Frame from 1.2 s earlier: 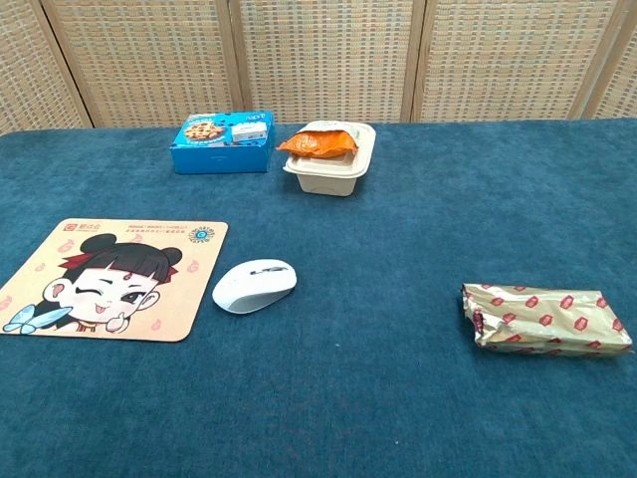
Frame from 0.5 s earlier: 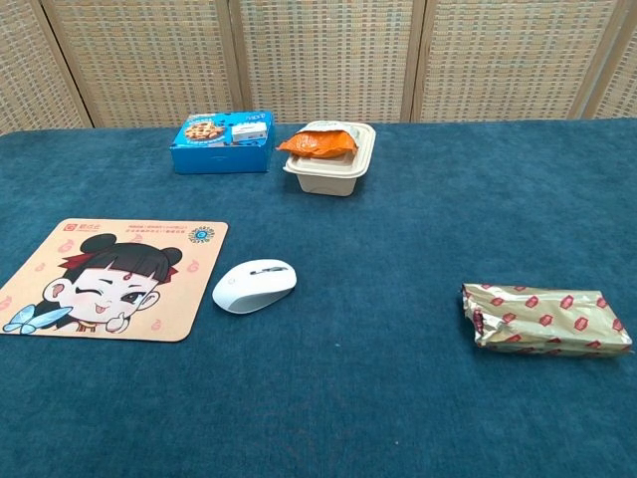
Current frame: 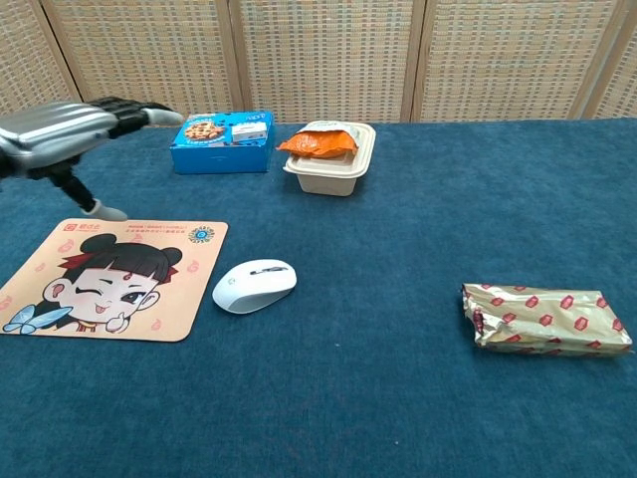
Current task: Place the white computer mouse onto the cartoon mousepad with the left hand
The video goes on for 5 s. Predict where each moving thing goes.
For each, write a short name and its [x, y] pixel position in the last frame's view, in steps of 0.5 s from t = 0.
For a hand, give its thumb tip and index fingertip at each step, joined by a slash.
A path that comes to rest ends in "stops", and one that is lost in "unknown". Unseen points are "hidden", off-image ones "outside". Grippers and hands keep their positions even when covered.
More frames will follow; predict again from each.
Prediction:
white computer mouse: [255, 286] [255, 286] [265, 288] [302, 295] [316, 296] [316, 296] [300, 288] [227, 263] [121, 250] [94, 267] [101, 264]
five-fingered robot hand: [124, 217]/[182, 119] [193, 243]/[271, 163] [227, 285]/[318, 214] [264, 304]/[366, 234] [278, 303]/[389, 241] [280, 311]/[396, 263] [269, 316]/[356, 284] [198, 287]/[257, 270] [91, 269]/[151, 257] [62, 285]/[123, 275] [58, 267]/[135, 248]

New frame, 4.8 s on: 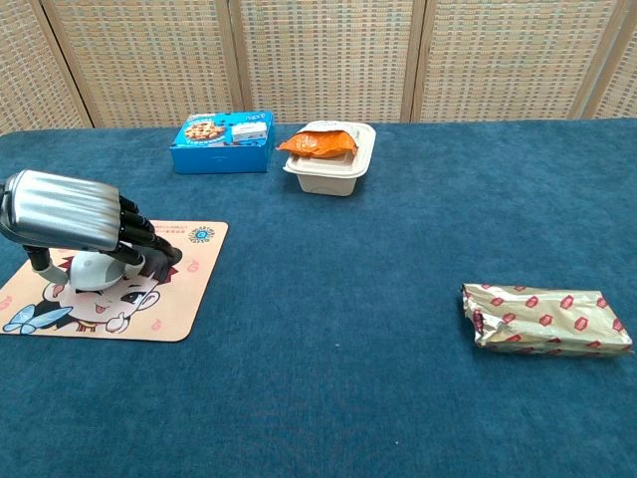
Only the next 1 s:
five-fingered robot hand: [65, 281]/[127, 275] [48, 247]/[147, 207] [16, 177]/[75, 113]

